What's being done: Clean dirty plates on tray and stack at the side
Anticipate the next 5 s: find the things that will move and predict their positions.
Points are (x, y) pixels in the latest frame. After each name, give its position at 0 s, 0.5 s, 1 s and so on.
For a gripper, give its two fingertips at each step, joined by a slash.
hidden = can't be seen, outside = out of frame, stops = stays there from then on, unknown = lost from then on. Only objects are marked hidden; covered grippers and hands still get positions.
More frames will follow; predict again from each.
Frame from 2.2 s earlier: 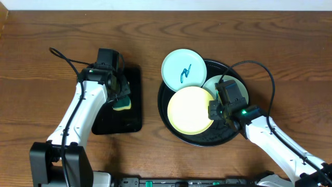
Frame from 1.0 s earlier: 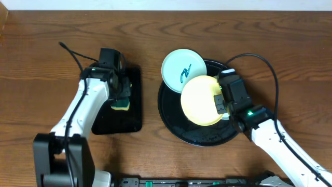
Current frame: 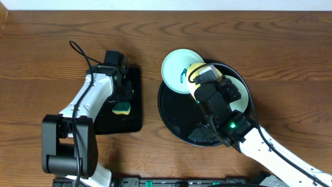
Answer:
yellow plate: (205, 86) (224, 83) (224, 92) (224, 97) stops
robot's left gripper: (121, 97)/(123, 97) (114, 94)/(126, 93) (114, 96)/(126, 95) stops
robot's right gripper: (223, 77)/(223, 77) (235, 75)/(239, 75) (259, 79)/(263, 80) (252, 94)/(258, 95) (248, 100)/(256, 102) (234, 105)/(240, 107) (210, 100)/(217, 98) (199, 101)/(204, 99) (201, 99)/(205, 99) (200, 101)/(201, 100) (201, 100)/(201, 100)

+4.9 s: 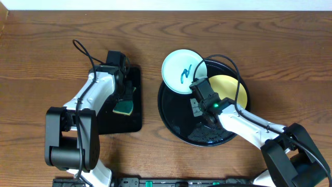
yellow plate: (224, 97) (220, 93) (218, 96) (217, 94) (215, 93) (214, 92) (216, 94) (218, 95) (228, 100) (237, 97) (251, 90)
mint plate with blue scribble: hidden hidden hidden hidden hidden hidden hidden hidden hidden (224, 93) (216, 87)
robot's right gripper: (201, 100)/(201, 100) (201, 94)/(201, 94) (196, 98)/(196, 98) (196, 99)/(196, 99) (196, 97)/(196, 97) (198, 92)/(198, 92) (195, 95)/(195, 95) (197, 97)/(197, 97) (209, 101)/(209, 101) (214, 106)/(214, 106) (229, 99)/(229, 99)

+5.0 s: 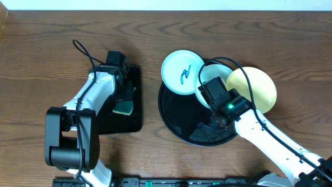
yellow plate: (251, 90) (260, 96) (277, 104) (293, 110) (291, 111) (288, 111) stops
mint plate with blue scribble: (216, 87) (217, 87) (217, 87) (217, 87) (217, 87) (217, 87) (214, 90) (208, 101) (206, 112) stops
robot's right gripper: (229, 99)/(229, 99) (227, 99)/(227, 99) (259, 95)/(259, 95) (278, 95)/(278, 95) (269, 88)/(277, 92) (239, 86)/(249, 89) (233, 97)/(236, 98) (231, 108)/(231, 108) (227, 118)/(232, 120) (228, 114)/(228, 114) (228, 114)/(228, 114)

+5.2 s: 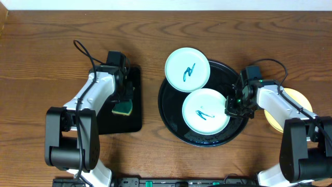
robot's left gripper: (120, 98)/(125, 98) (116, 100)/(127, 99) (119, 101)/(125, 100) (122, 100)/(123, 100) (121, 96)/(122, 96) (118, 91)/(121, 91) (120, 96)/(121, 95) (118, 96)/(123, 95) (113, 97)/(129, 95) (116, 99)/(131, 97) (119, 99)/(128, 98)

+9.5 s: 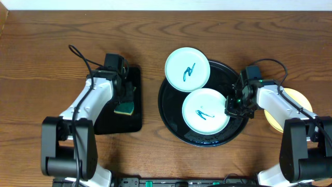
green and yellow sponge: (125, 101) (125, 101) (125, 101) (125, 101) (125, 101) (125, 102) (124, 104) (122, 101) (124, 101) (128, 103) (136, 104)
robot's left gripper: (120, 98)/(128, 97) (124, 100)/(125, 100) (117, 100)/(132, 97) (117, 101)/(132, 99) (118, 102)/(132, 99) (121, 101)/(129, 100) (124, 103)/(125, 103) (120, 95)/(122, 95) (122, 102)/(124, 102) (129, 102)/(130, 102) (141, 103)/(142, 103)

